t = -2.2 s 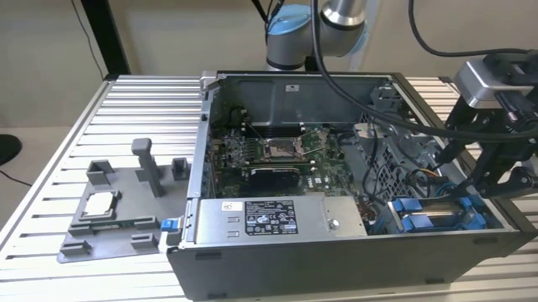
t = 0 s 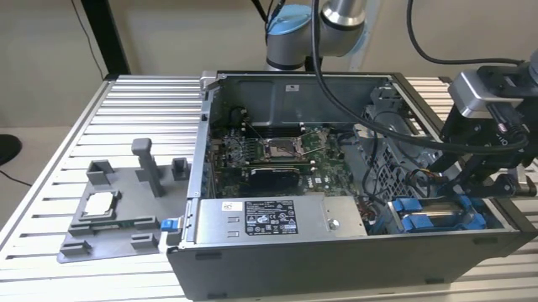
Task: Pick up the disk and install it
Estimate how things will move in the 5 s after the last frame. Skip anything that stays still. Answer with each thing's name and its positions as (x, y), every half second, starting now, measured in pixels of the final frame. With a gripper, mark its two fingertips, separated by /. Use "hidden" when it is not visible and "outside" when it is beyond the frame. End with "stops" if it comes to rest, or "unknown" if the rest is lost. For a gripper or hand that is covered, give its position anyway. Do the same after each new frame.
gripper: (434, 152)/(458, 206) (434, 152)/(458, 205) (434, 152)/(458, 205) (434, 152)/(457, 205) (439, 182)/(439, 182) (439, 182)/(439, 182) (439, 181)/(439, 181) (441, 180)/(441, 180) (448, 180)/(448, 180) stops

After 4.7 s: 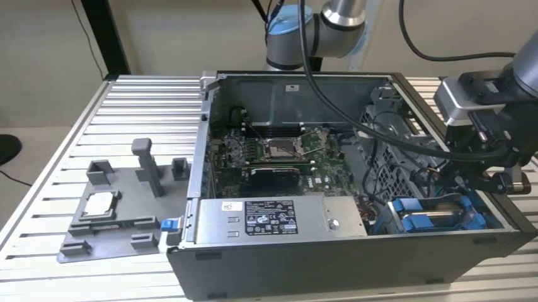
gripper: (447, 180)/(447, 180) (451, 182)/(451, 182) (452, 184)/(452, 184) (452, 185)/(452, 185) (452, 188)/(452, 188) (452, 190)/(452, 190) (451, 191)/(451, 191) stops

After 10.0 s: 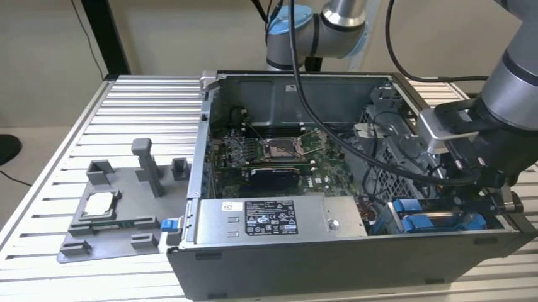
gripper: (447, 202)/(447, 202) (447, 202)/(447, 202) (439, 169)/(468, 222) (445, 161)/(475, 215) (450, 154)/(482, 208) (455, 148)/(489, 202) (455, 147)/(489, 202) (456, 147)/(489, 202) (456, 147)/(490, 202) (455, 146)/(488, 201) (460, 145)/(492, 200)

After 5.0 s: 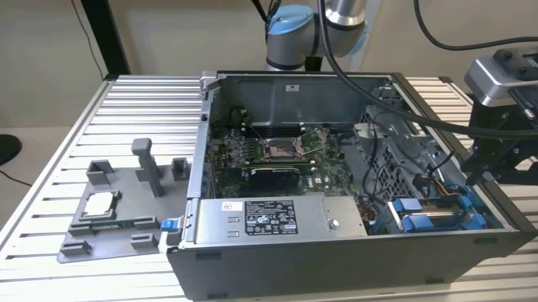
gripper: (460, 145)/(492, 200) (466, 144)/(498, 199) (469, 143)/(501, 198) (476, 143)/(508, 198) (477, 145)/(508, 199) (474, 148)/(504, 201) (473, 147)/(503, 201) (473, 147)/(503, 201) (480, 177)/(480, 177) (472, 147)/(503, 201) (471, 147)/(501, 201)

